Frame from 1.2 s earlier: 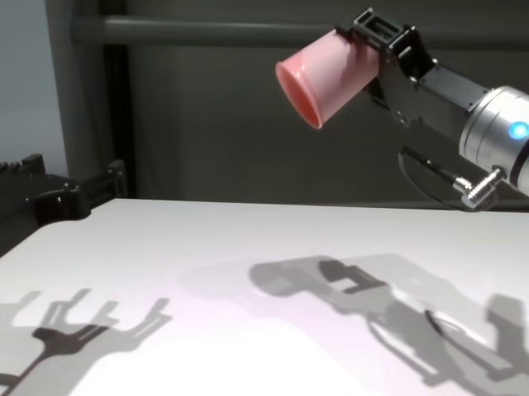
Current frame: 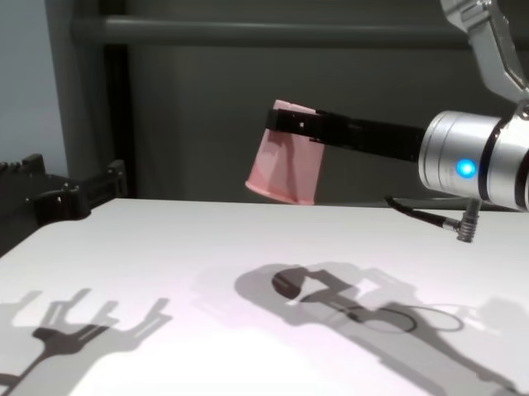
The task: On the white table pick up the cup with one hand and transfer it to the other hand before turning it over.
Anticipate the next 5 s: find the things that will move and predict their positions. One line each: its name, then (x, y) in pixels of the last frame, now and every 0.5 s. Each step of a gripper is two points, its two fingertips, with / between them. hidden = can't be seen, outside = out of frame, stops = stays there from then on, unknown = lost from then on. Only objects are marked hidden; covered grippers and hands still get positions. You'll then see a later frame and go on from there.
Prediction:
pink plastic cup: (287, 153) (291, 191) (279, 222) (279, 238) (278, 246) (277, 254) (277, 262) (277, 268) stops
robot's right gripper: (274, 123)/(313, 132) (265, 164)/(305, 161) (253, 197)/(293, 187) (249, 213)/(289, 203) (248, 227)/(288, 216) (248, 235)/(287, 224) (245, 236)/(290, 224) (241, 235)/(294, 222) (246, 213)/(300, 199) (270, 183)/(326, 167) (314, 168)/(373, 153)

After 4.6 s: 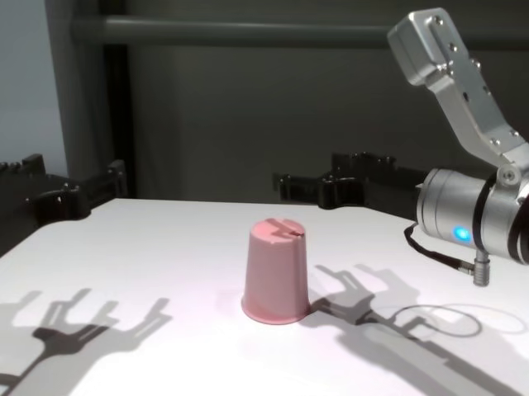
robot's right gripper: (277, 178)/(334, 163) (324, 168)/(384, 153) (369, 178)/(434, 165) (398, 188)/(466, 176) (410, 194)/(479, 183) (410, 198)/(479, 189) stops

